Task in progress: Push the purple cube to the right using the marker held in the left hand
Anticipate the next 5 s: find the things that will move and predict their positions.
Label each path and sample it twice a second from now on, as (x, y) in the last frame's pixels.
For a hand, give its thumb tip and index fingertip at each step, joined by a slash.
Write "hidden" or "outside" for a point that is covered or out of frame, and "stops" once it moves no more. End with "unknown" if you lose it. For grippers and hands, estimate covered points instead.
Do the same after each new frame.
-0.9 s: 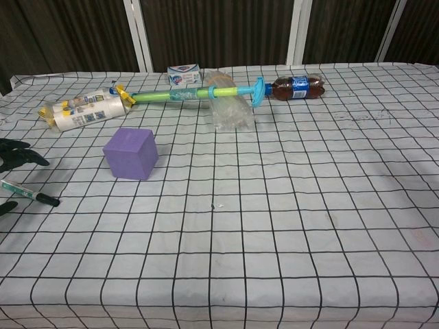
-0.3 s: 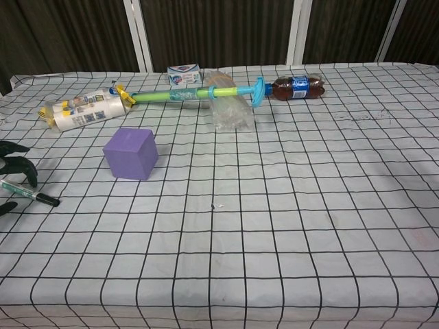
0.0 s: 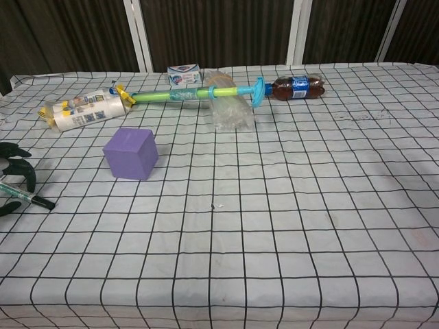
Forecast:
green and white marker with black cap: (22, 195) (21, 195) (26, 186) (34, 171) (44, 154) (76, 147) (110, 148) (140, 152) (116, 156) (72, 175) (75, 167)
purple cube: (131, 154) (131, 154) (131, 154) (131, 154) (131, 154) (138, 153) (165, 155) (197, 158) (201, 160) stops
left robot hand: (21, 203)/(31, 191) (23, 200)/(25, 194) (22, 193)/(25, 181) (32, 177)/(34, 166) (45, 159)/(45, 149) (82, 153)/(83, 142) (113, 154)/(115, 143) (140, 158)/(142, 147) (116, 162)/(118, 151) (70, 184)/(73, 167) (64, 189)/(75, 142)

